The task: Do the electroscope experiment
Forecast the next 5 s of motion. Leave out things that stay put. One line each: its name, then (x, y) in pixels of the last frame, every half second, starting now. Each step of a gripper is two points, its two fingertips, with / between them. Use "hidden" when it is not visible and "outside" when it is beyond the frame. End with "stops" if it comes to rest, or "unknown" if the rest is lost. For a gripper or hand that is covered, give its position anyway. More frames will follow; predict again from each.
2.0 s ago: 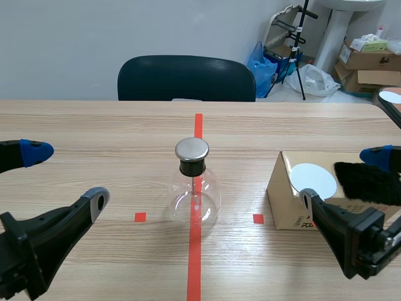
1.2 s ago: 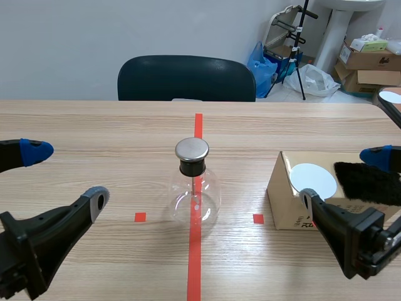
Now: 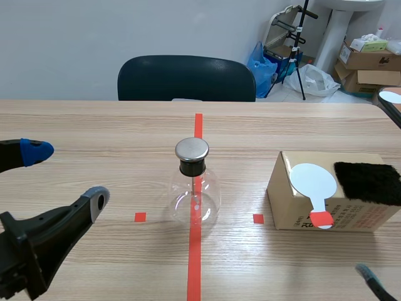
robot's right gripper: (363, 271)/outside (368, 270)/outside (342, 255)/(379, 190) (328, 253)/(360, 199) (313, 246)/(338, 195) (305, 248)/(323, 198) (309, 237)/(328, 188) (307, 236)/(324, 190) (315, 215)/(316, 213) stops

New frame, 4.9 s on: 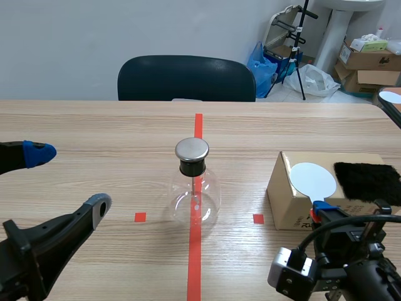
white plastic paddle with red-taped handle: (315, 189) (315, 189) (315, 189) (315, 189) (315, 189) (315, 189) (315, 189) (319, 188) (324, 153) (296, 133) (269, 132)
robot's left gripper: (57, 155)/(106, 195) (57, 155)/(106, 195) (57, 155)/(106, 195) (57, 155)/(106, 195) (57, 155)/(106, 195) (57, 155)/(106, 195) (57, 155)/(106, 195) (57, 155)/(106, 195) (58, 155)/(104, 193) (95, 185)/(95, 185) (131, 220)/(131, 220)
robot's right gripper: (315, 213)/(316, 212) (315, 213)/(316, 212) (315, 213)/(316, 212) (315, 213)/(316, 212) (315, 213)/(316, 212) (315, 213)/(316, 212) (315, 213)/(316, 212) (318, 212)/(318, 211) (325, 172)/(326, 171) (295, 154)/(295, 153) (264, 155)/(265, 154)

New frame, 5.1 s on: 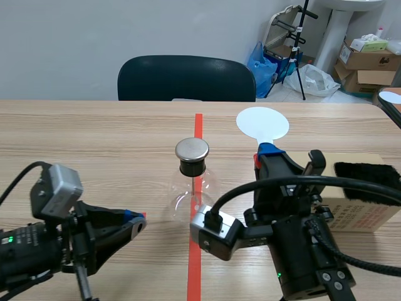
white plastic paddle with red-taped handle: (264, 132) (264, 135) (260, 142) stops
robot's left gripper: (144, 220)/(144, 220) (161, 198)/(161, 198) stops

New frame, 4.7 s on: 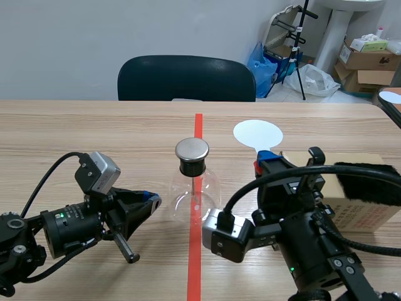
white plastic paddle with red-taped handle: (260, 142) (256, 143) (237, 148) (214, 155) (196, 160) (202, 155) (227, 144) (260, 134) (272, 130) (259, 132) (214, 147)
robot's right gripper: (262, 162)/(262, 161) (262, 162)/(262, 161) (230, 170)/(230, 169) (207, 181)/(207, 181) (207, 181)/(207, 180) (209, 180)/(209, 179) (235, 163)/(236, 162) (265, 154)/(266, 154) (275, 149)/(275, 148) (263, 152)/(263, 151) (222, 166)/(223, 165)

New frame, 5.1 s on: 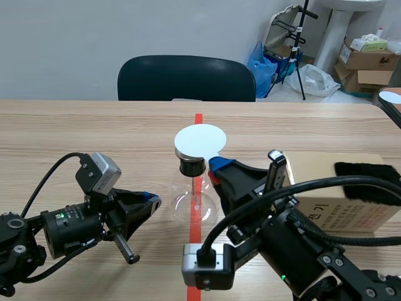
white plastic paddle with red-taped handle: (205, 150) (202, 152) (232, 145) (262, 137) (292, 130) (294, 130) stops
robot's right gripper: (216, 170)/(216, 169) (213, 172)/(213, 171) (213, 172)/(213, 171) (245, 157)/(245, 157) (290, 149)/(290, 148) (296, 149)/(296, 148) stops

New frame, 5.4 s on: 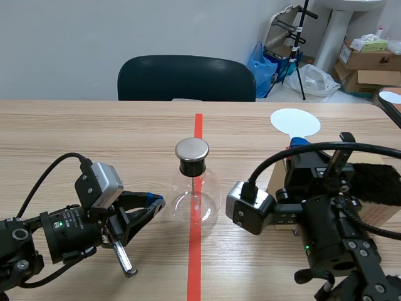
white plastic paddle with red-taped handle: (296, 130) (296, 130) (311, 130) (349, 132) (395, 150) (396, 168) (387, 181) (378, 192) (382, 196) (385, 200) (388, 203)
robot's left gripper: (163, 201)/(163, 201) (163, 201)/(163, 201) (163, 201)/(163, 201) (163, 201)/(163, 201) (162, 201)/(162, 201) (117, 209)/(117, 209) (62, 207)/(62, 207) (43, 216)/(43, 216) (34, 172)/(41, 252) (40, 179)/(46, 274) (40, 180)/(47, 274)
robot's right gripper: (294, 149)/(295, 148) (294, 149)/(295, 148) (295, 149)/(295, 148) (350, 153)/(351, 153) outside outside (381, 200)/(381, 200) (381, 216)/(382, 215) (379, 222)/(380, 221) (366, 227)/(367, 226) (386, 230)/(387, 230)

